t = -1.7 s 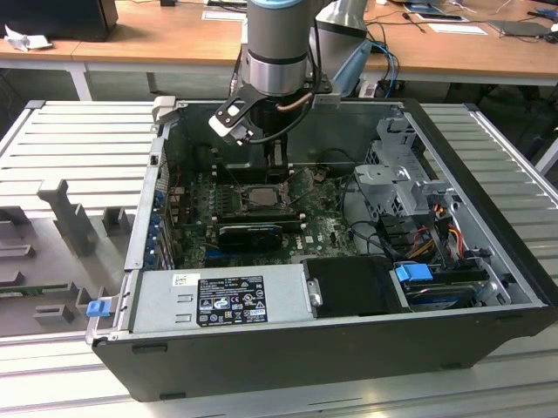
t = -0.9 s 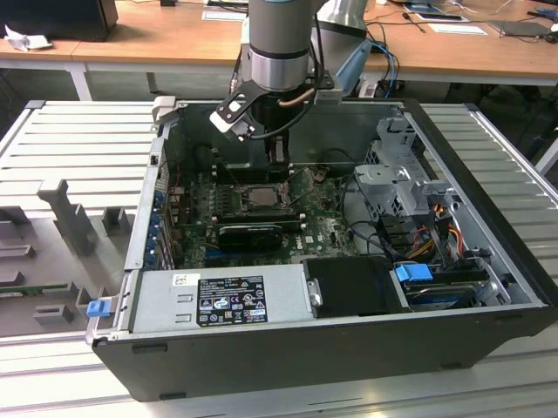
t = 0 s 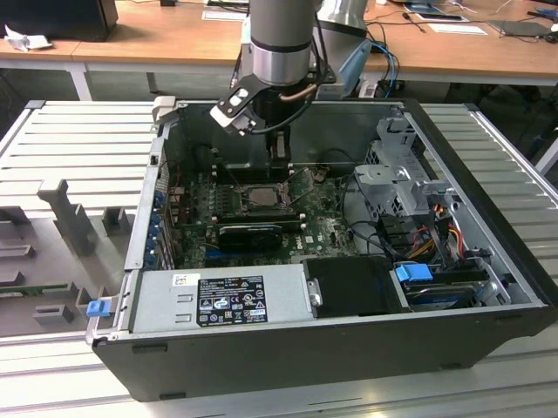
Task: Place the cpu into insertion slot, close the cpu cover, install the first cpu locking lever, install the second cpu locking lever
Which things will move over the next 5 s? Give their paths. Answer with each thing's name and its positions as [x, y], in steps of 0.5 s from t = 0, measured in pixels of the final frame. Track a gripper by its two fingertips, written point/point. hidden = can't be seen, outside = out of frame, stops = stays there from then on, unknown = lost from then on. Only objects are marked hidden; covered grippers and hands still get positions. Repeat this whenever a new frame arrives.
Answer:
gripper: [275, 178]/[275, 177] [277, 176]/[277, 176] [277, 173]/[277, 173] [281, 173]/[281, 172] [296, 172]/[296, 172] [306, 172]/[306, 172] [314, 172]/[314, 172] [321, 172]/[321, 172] [324, 177]/[324, 177] [323, 181]/[323, 181] [320, 181]/[320, 181]

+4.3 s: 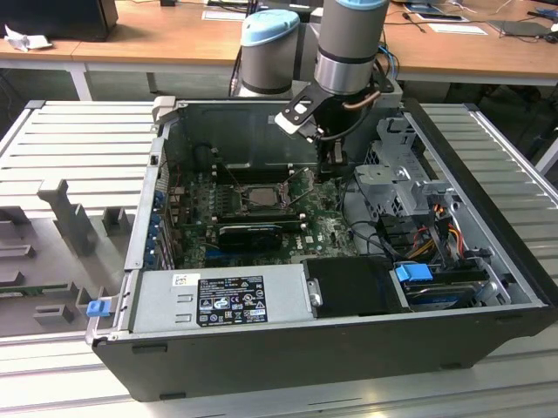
metal CPU socket cover: [299, 185] [298, 185] [296, 184] [292, 183] [289, 181] [286, 181] [283, 180] [276, 181] [263, 197] stops
gripper: [323, 181]/[323, 181] [322, 181]/[322, 181] [319, 181]/[319, 181] [312, 181]/[312, 181] [309, 182]/[309, 181] [307, 182]/[307, 181] [300, 182]/[300, 182] [290, 182]/[290, 182] [280, 183]/[280, 182] [274, 185]/[274, 185] [272, 188]/[272, 188]

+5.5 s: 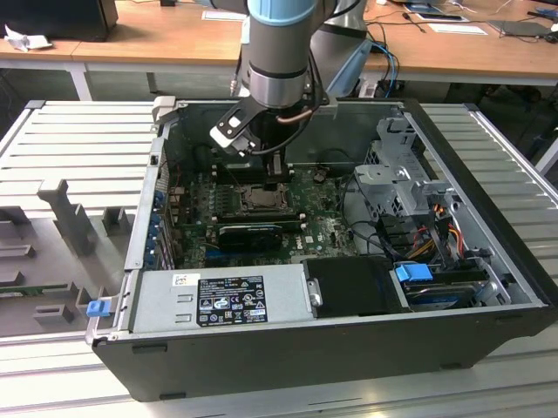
gripper: [270, 191]/[270, 191] [268, 193]/[268, 193] [266, 195]/[266, 195] [263, 196]/[263, 196] [261, 196]/[261, 196] [261, 195]/[261, 195] [261, 193]/[261, 192] [262, 185]/[262, 185] [262, 181]/[262, 181] [262, 177]/[262, 177] [262, 171]/[262, 171]

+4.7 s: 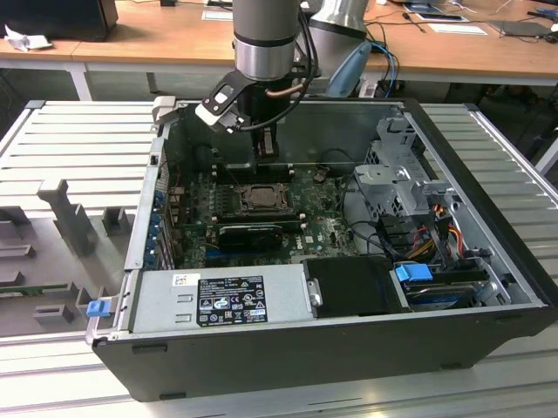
gripper: [262, 175]/[262, 175] [262, 170]/[262, 170] [263, 166]/[262, 166] [263, 159]/[263, 159] [263, 151]/[263, 151] [263, 151]/[263, 151] [262, 156]/[262, 156] stops

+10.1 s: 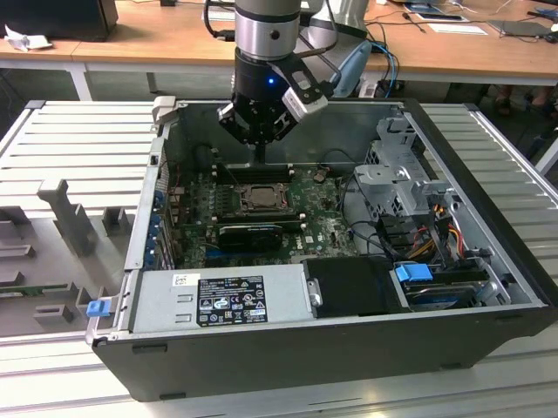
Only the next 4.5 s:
gripper: [259, 162]/[258, 162] [259, 163]/[258, 163] [259, 165]/[258, 165] [259, 166]/[258, 166] [259, 167]/[258, 167] [259, 168]/[259, 168] [259, 168]/[259, 168] [249, 169]/[248, 169] [241, 173]/[241, 173] [228, 176]/[228, 176]

